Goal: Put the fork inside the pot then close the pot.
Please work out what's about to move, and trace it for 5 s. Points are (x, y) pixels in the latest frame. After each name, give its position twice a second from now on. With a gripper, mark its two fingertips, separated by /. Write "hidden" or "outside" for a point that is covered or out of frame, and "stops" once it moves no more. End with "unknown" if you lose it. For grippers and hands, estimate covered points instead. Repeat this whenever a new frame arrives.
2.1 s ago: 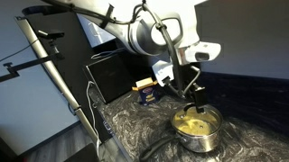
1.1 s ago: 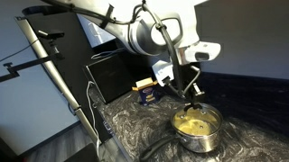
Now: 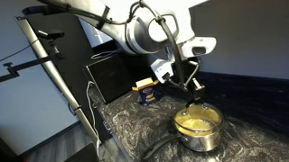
gripper: (198, 103)/(196, 101) (199, 103)/(197, 101) (202, 104)/(196, 98) (196, 101)/(184, 89) (176, 111)/(167, 97) (168, 130)/(158, 114) (174, 142)/(160, 125) (182, 147)/(165, 131) (182, 148)/(166, 131) (179, 145)/(169, 135) (177, 141)/(175, 139)

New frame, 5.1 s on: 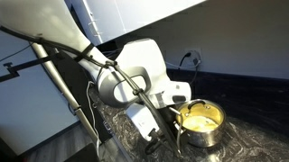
glass lid with black handle: (200, 115) (201, 113) (204, 111) (206, 110) (208, 110) (210, 110) (211, 112) (210, 113) (195, 106) (181, 99) (168, 94)
steel saucepan with black handle: (197, 126) (198, 123) (200, 121) (203, 120) (204, 119) (206, 119) (206, 121) (205, 122) (192, 115) (178, 109) (166, 104)
gripper: (177, 141)/(175, 140) (178, 137)/(176, 136) (180, 133)/(179, 131) (186, 132)/(184, 131) (185, 131)/(184, 129) (182, 125)/(181, 124) (182, 125)/(181, 124) (179, 127)/(178, 125) (171, 120)/(171, 119) (159, 113)/(158, 113) (150, 109)/(150, 108)

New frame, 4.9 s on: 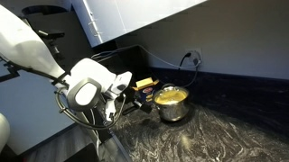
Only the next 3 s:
glass lid with black handle: (171, 94) (163, 95) (162, 97) (162, 100) stops
steel saucepan with black handle: (168, 104) (161, 105) (159, 107) stops
gripper: (152, 110)/(152, 109) (146, 109)/(146, 109) (146, 111)/(145, 111) (149, 109)/(145, 106) (151, 111)/(142, 106) (153, 107)/(140, 102) (142, 93)/(127, 88)

